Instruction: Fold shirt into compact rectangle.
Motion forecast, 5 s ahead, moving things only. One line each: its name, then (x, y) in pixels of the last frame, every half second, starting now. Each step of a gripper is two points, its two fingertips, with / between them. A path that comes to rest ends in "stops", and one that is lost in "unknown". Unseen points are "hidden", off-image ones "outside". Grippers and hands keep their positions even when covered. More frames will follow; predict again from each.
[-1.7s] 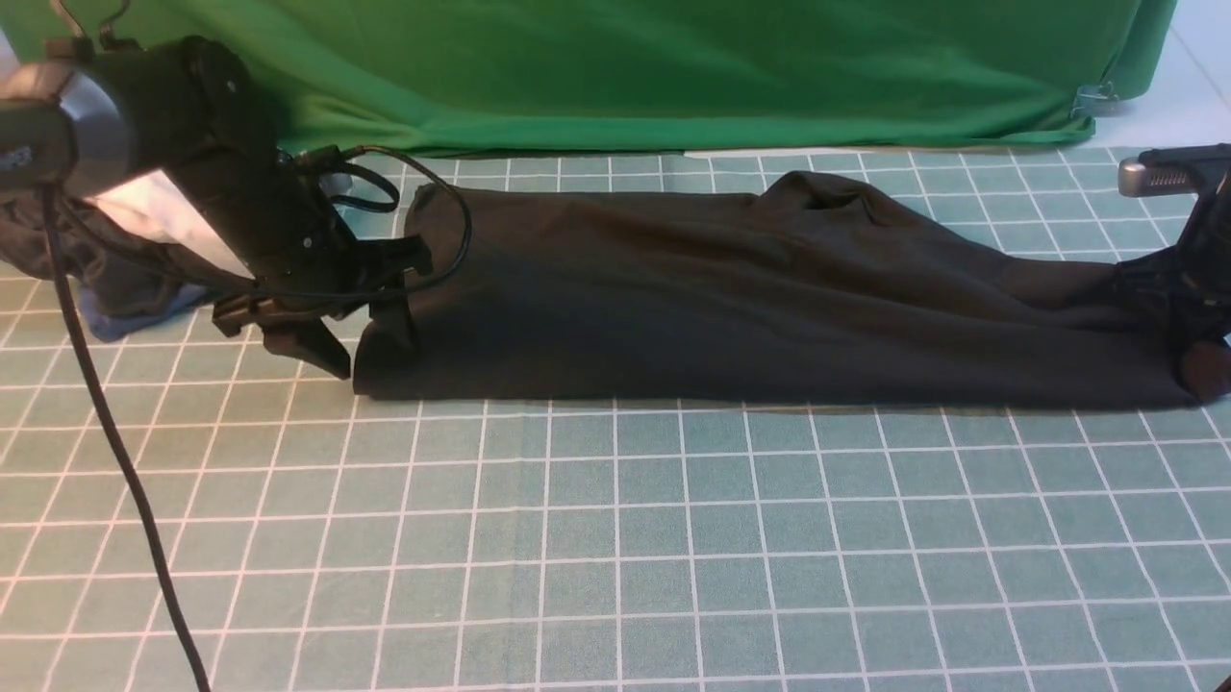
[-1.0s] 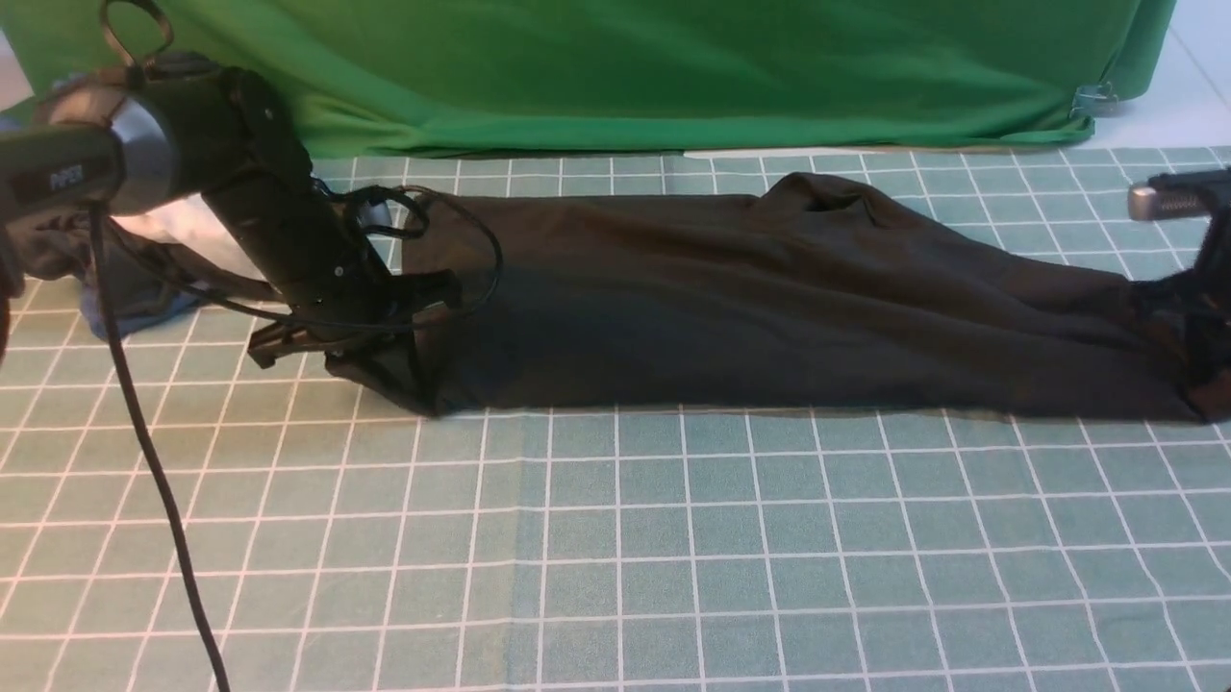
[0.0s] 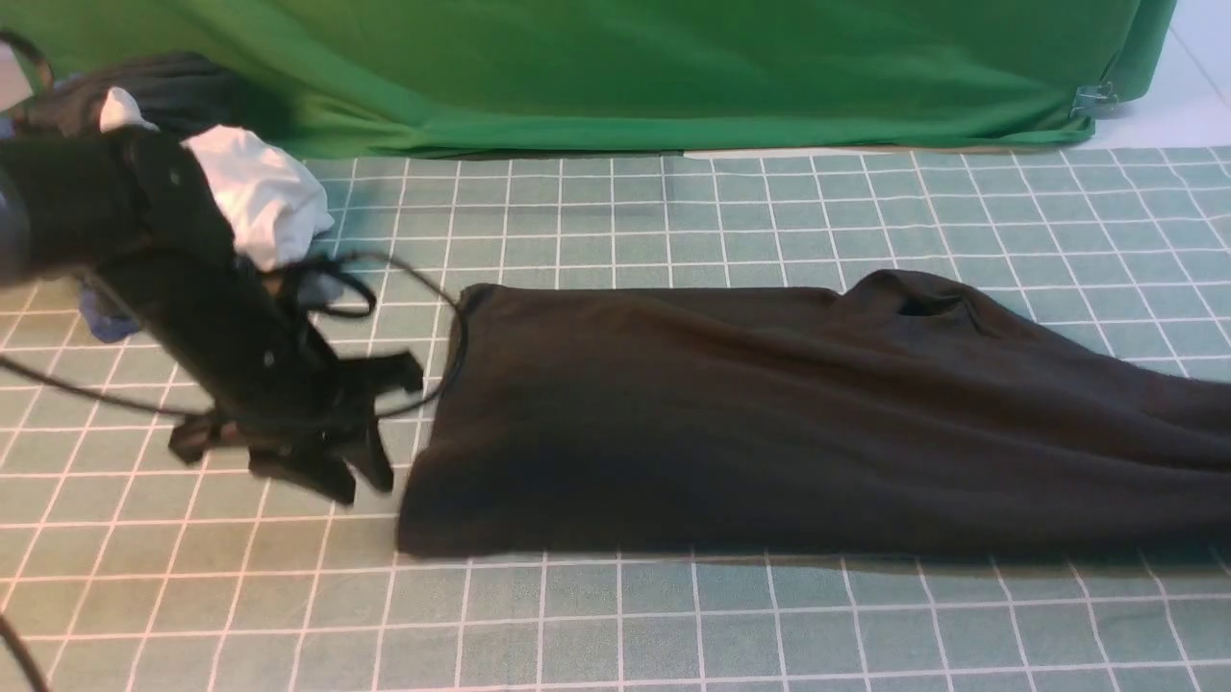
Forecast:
dark shirt: (802, 429) (836, 430) (800, 433) (769, 435) (756, 436) (756, 436) (756, 436) (756, 436) (719, 432) (706, 431) (706, 431)
robot's left gripper: (355, 489)/(381, 482) (332, 306)/(393, 292) (330, 240)/(391, 226) (335, 241)/(386, 230) (336, 231)/(387, 219) (451, 248)/(461, 245) (565, 368)/(608, 366) (581, 428)/(603, 427) (516, 404)/(521, 403) (433, 291)/(500, 291) (515, 421)/(547, 420)
robot's right gripper: outside outside (895, 217)/(904, 217) (578, 425)/(586, 424) (511, 418)/(577, 398) (896, 232)/(900, 230) (1014, 264)/(1017, 263) (1008, 303)/(1011, 301) (1019, 313)/(1021, 312) stops

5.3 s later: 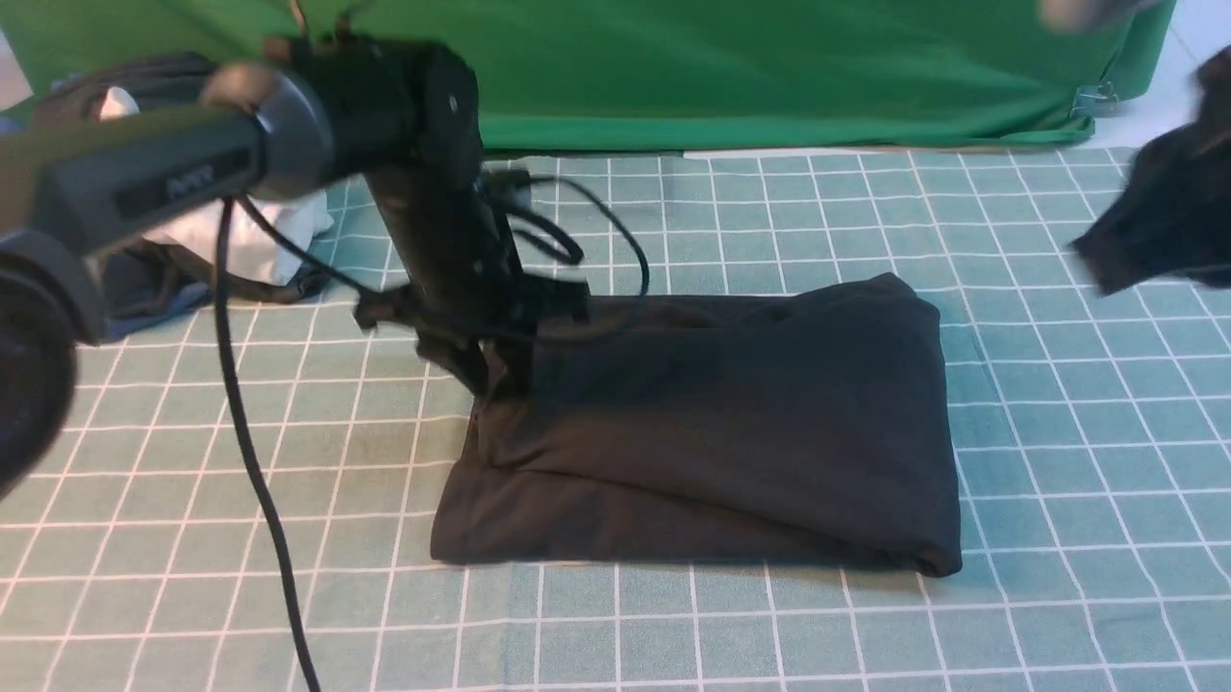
robot's left gripper: (487, 386)/(518, 385) (433, 244)/(502, 245) (431, 240)/(500, 240) (434, 234)/(503, 234) (449, 222)/(518, 220) (462, 221)/(504, 224) (432, 173)/(434, 174) (293, 302)/(296, 303) (200, 487)/(202, 487) (187, 533)/(190, 534) (34, 523)/(37, 523)
robot's right gripper: (1116, 247)/(1119, 246) outside outside outside outside outside outside stops

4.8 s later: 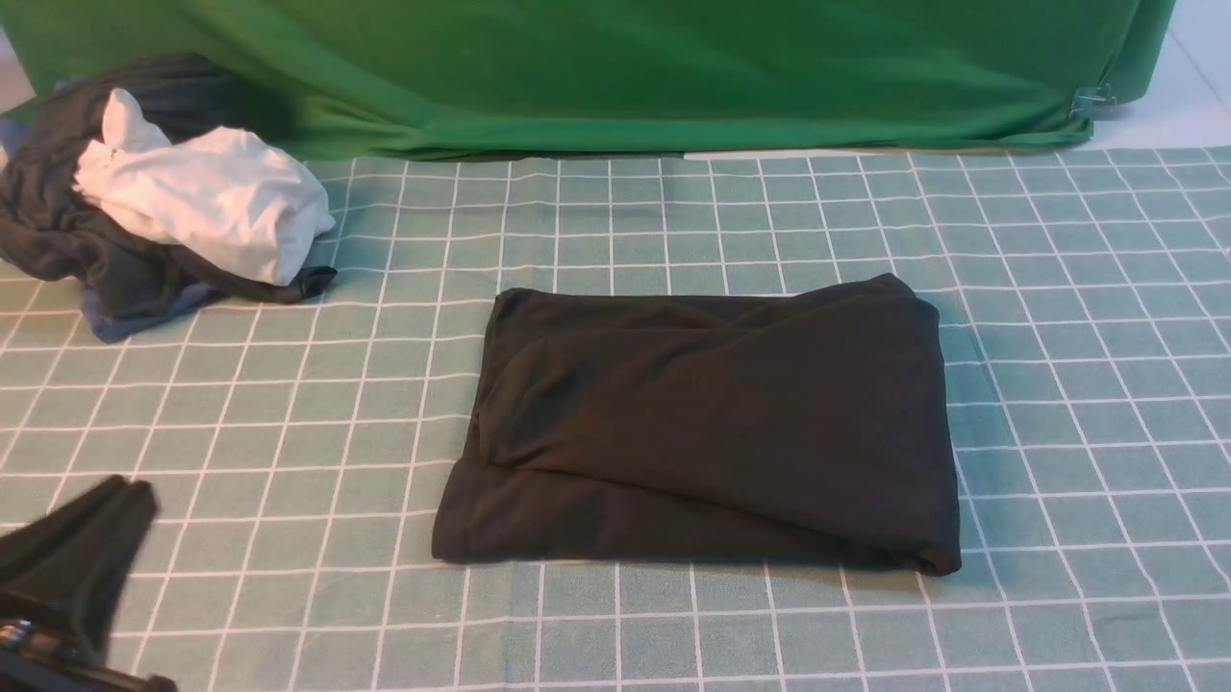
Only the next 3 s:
robot's left gripper: (128, 496)/(131, 497) (16, 582)/(18, 581) (55, 585)/(58, 585) stops

